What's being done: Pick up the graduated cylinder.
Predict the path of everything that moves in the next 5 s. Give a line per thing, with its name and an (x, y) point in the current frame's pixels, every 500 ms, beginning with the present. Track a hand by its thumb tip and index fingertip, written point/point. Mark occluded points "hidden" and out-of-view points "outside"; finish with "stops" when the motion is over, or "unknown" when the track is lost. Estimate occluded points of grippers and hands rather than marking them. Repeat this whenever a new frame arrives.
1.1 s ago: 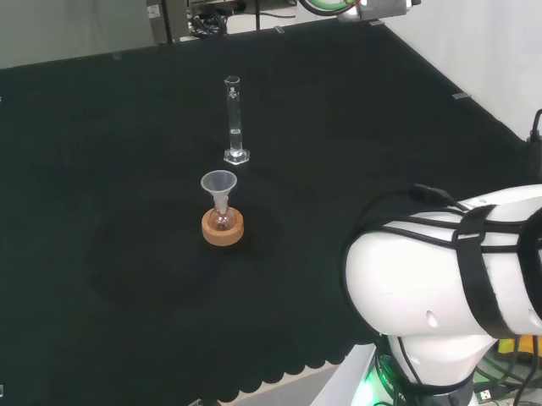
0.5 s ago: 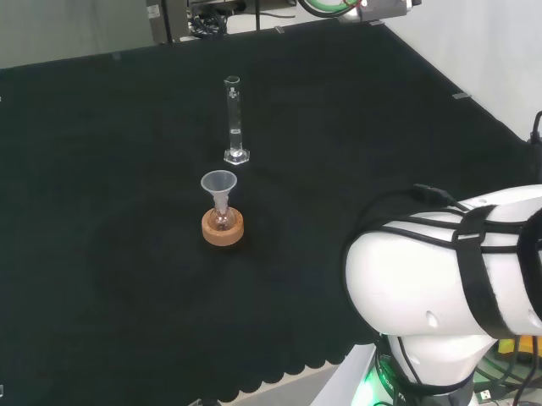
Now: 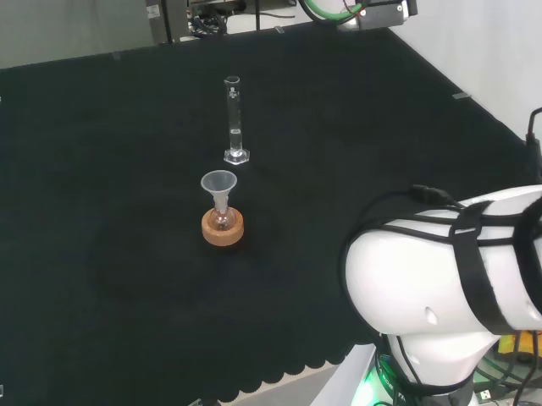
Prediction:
five-fingered robot hand: outside (266, 4)/(276, 0) (246, 38)/(256, 11) (235, 69)/(247, 33) (232, 89)/(243, 50) (238, 98)/(243, 61) (243, 108)/(243, 72) (245, 117)/(241, 82) (236, 124)/(234, 88) (233, 125)/(230, 89) (229, 126)/(225, 94)

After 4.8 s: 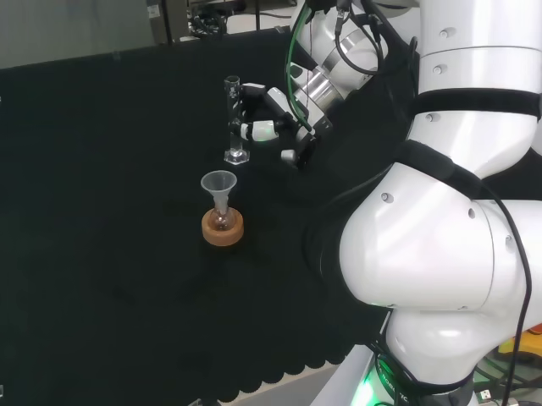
glass graduated cylinder: (235, 121) (235, 121) (235, 121) (235, 121) (235, 121) (235, 121) (235, 120) (238, 116) (243, 112) (250, 110) (256, 113)
five-fingered robot hand: (229, 126)/(226, 91) (228, 127)/(223, 97) (226, 127)/(220, 101) (228, 127)/(222, 103) (227, 128)/(222, 104) (226, 129)/(219, 107) (228, 125)/(221, 111) (227, 119)/(225, 108) (229, 115)/(230, 104) (235, 114)/(236, 101) (242, 118)/(241, 103)

